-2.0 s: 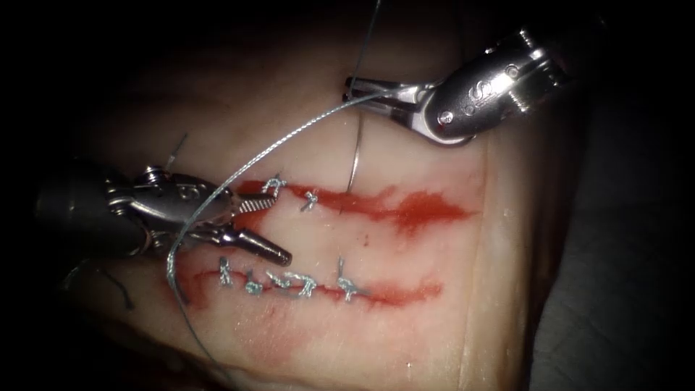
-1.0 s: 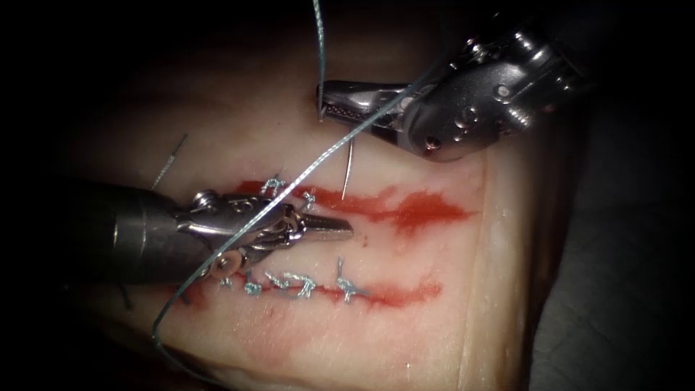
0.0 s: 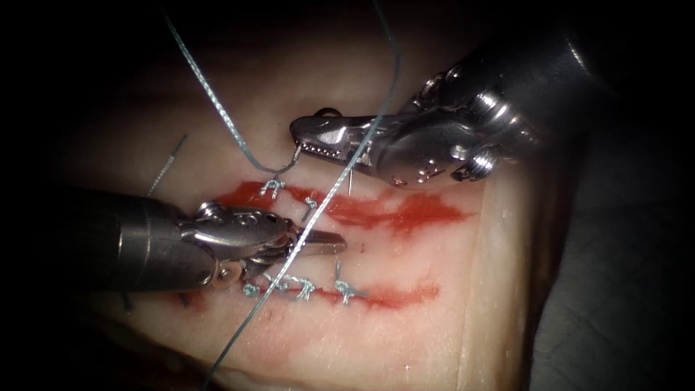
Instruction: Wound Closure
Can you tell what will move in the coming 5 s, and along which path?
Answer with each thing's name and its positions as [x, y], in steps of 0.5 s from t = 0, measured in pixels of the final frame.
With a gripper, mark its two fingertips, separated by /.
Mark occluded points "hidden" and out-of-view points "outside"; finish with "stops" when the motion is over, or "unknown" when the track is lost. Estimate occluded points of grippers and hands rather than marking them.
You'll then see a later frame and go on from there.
curved suture needle: [328, 144] [327, 147] [325, 155] [323, 162] [323, 163] [335, 154] [331, 155] [331, 160] [337, 165] [342, 171] [344, 174]
teal suture thread: [299, 169] [296, 172] [292, 175] [288, 178] [292, 176] [307, 171] [311, 174] [309, 177] [306, 172] [302, 167] [305, 165]
left gripper: [344, 240]/[344, 249] [344, 240]/[344, 249] [344, 240]/[344, 249] [344, 240]/[344, 249] [343, 240]/[343, 249] [342, 243]/[342, 252] [341, 244]/[341, 253] [341, 247]/[341, 254] [326, 240]/[329, 262] [311, 233]/[317, 270] [304, 222]/[309, 275]
right gripper: [292, 127]/[299, 148] [291, 131]/[297, 152] [287, 142]/[294, 161] [282, 151]/[290, 171] [283, 148]/[289, 166] [301, 118]/[304, 137] [301, 119]/[303, 138] [305, 116]/[306, 134] [319, 112]/[318, 129] [333, 109]/[330, 124] [343, 107]/[339, 122]

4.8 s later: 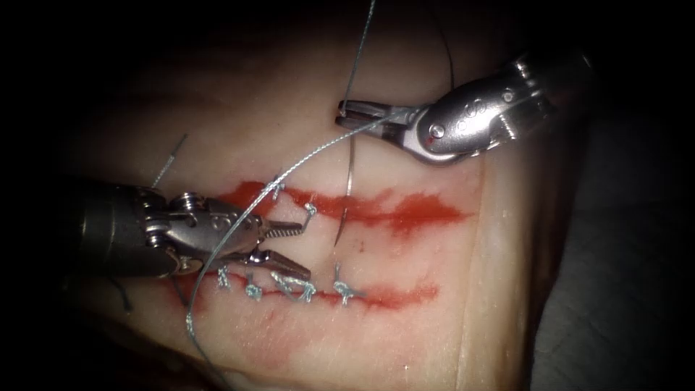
curved suture needle: [345, 174] [343, 175] [341, 177] [343, 163] [343, 160] [336, 197] [317, 214] [254, 147] [190, 81] [214, 82] [259, 99]
teal suture thread: [300, 164] [313, 166] [326, 168] [328, 172] [330, 175] [342, 177] [356, 176] [377, 168] [398, 159] stops
left gripper: [302, 229]/[309, 275] [308, 211]/[308, 276] [314, 192]/[307, 278] [336, 189]/[309, 265] [345, 212]/[342, 229] [345, 219]/[341, 232] [327, 211]/[324, 220] [244, 142]/[240, 153] [160, 72]/[156, 85] [185, 98]/[182, 113] [238, 147]/[235, 165]
right gripper: [341, 106]/[338, 122] [345, 108]/[342, 122] [350, 110]/[345, 123] [352, 109]/[347, 119] [351, 113]/[345, 123] [375, 94]/[348, 122] [391, 82]/[346, 124] [375, 95]/[331, 135] [359, 107]/[315, 146] [348, 117]/[309, 149] [337, 125]/[305, 151]

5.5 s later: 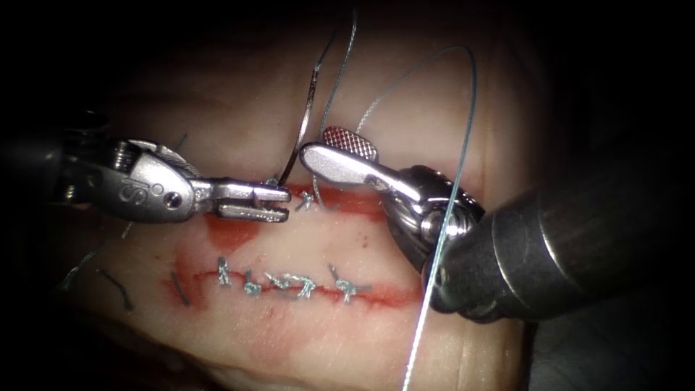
curved suture needle: [305, 117] [306, 128] [312, 133] [323, 136] [331, 138] [327, 175] [334, 170] [353, 141] [367, 139] [376, 138] [379, 137]
teal suture thread: [396, 156] [394, 156] [391, 155] [395, 155] [401, 156] [425, 147] [455, 113] [465, 94] stops
left gripper: [290, 195]/[288, 216] [294, 205]/[290, 226] [299, 214]/[295, 234] [306, 214]/[301, 234] [296, 182]/[285, 255] [255, 151]/[244, 234] [261, 202]/[259, 212] [305, 216]/[303, 225] [331, 206]/[328, 215] [343, 203]/[339, 213] [351, 202]/[345, 209]
right gripper: [327, 134]/[302, 153] [326, 126]/[301, 144] [321, 119]/[295, 134] [315, 115]/[299, 125] [311, 114]/[306, 120] [318, 135]/[313, 148] [335, 102]/[328, 119] [351, 64]/[344, 83] [363, 61]/[356, 81] [371, 59]/[365, 79] [373, 56]/[368, 76]

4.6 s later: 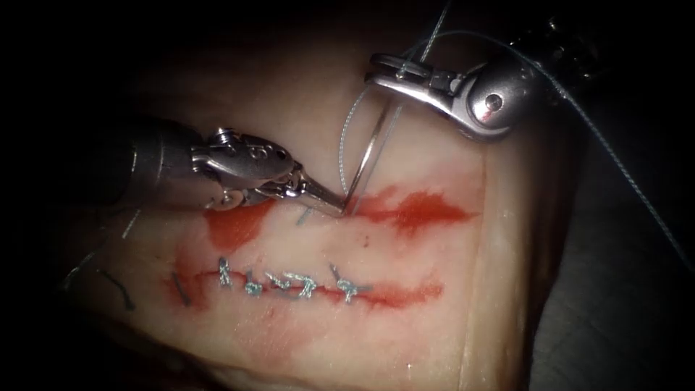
curved suture needle: [377, 138] [379, 137] [372, 137] [363, 144] [354, 151] [349, 160] [347, 166] [347, 169] [350, 168] [345, 169] [342, 169]
teal suture thread: [469, 93] [469, 95] [464, 95] [456, 99] [447, 104] [443, 103] [441, 103] [439, 102] [437, 97] [431, 93] [427, 89]
left gripper: [345, 204]/[341, 214] [352, 201]/[346, 207] [344, 201]/[338, 205] [339, 202]/[333, 206] [335, 203]/[328, 207] stops
right gripper: [372, 59]/[366, 78] [374, 55]/[368, 75] [361, 64]/[356, 85] [348, 68]/[345, 89] [336, 73]/[333, 92] [325, 81]/[323, 101] stops

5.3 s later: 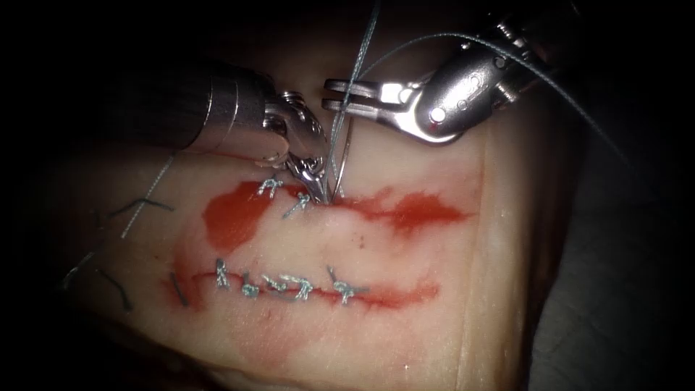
curved suture needle: [342, 167] [340, 167] [340, 170] [340, 173] [340, 177] [340, 180] [343, 182] [348, 178] [342, 175] [335, 172] [332, 188]
teal suture thread: [426, 87] [422, 87] [420, 90] [417, 94] [415, 98] [413, 102] [414, 122] [426, 130] [430, 138] [432, 147] [434, 148]
left gripper: [330, 201]/[324, 205] [329, 202]/[323, 206] [328, 204]/[322, 208] [329, 209]/[323, 213] [331, 214]/[324, 218] [332, 219]/[326, 224] [336, 219]/[328, 225] [299, 139]/[278, 161] [308, 155]/[278, 201] [330, 201]/[293, 270] [335, 231]/[322, 262]
right gripper: [325, 84]/[323, 103] [328, 82]/[324, 102] [330, 85]/[326, 106] [329, 91]/[326, 111] [328, 98]/[325, 118] [327, 105]/[325, 124] [333, 112]/[331, 129] [347, 115]/[344, 129] [341, 120]/[338, 134] [330, 127]/[328, 139] [345, 125]/[320, 163]

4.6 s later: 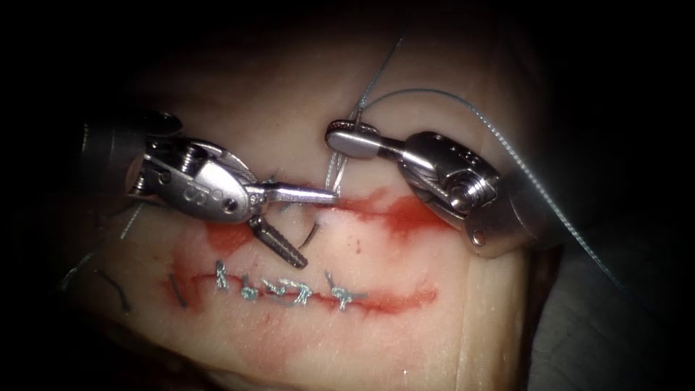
curved suture needle: [335, 172] [331, 192] [258, 191] hidden hidden hidden [125, 43] [136, 67] [154, 87] [161, 94] [168, 101]
teal suture thread: [432, 147] [434, 148] [432, 141] [387, 129] [342, 117] [343, 117] [356, 117] [358, 117] [362, 117] [375, 113] [388, 109]
left gripper: [339, 198]/[304, 265] [335, 239]/[327, 261] [262, 159]/[260, 166] outside outside outside outside [110, 48]/[105, 58] [141, 70]/[135, 80] [153, 79]/[146, 92] [165, 89]/[158, 104]
right gripper: [329, 127]/[327, 139] [349, 125]/[318, 169] [397, 103]/[365, 156] [469, 73]/[450, 106] [540, 43]/[535, 56] [415, 123]/[406, 139] [342, 200]/[331, 238] [333, 176]/[316, 223] [332, 194]/[328, 204] [362, 197]/[354, 228] [391, 199]/[381, 251]

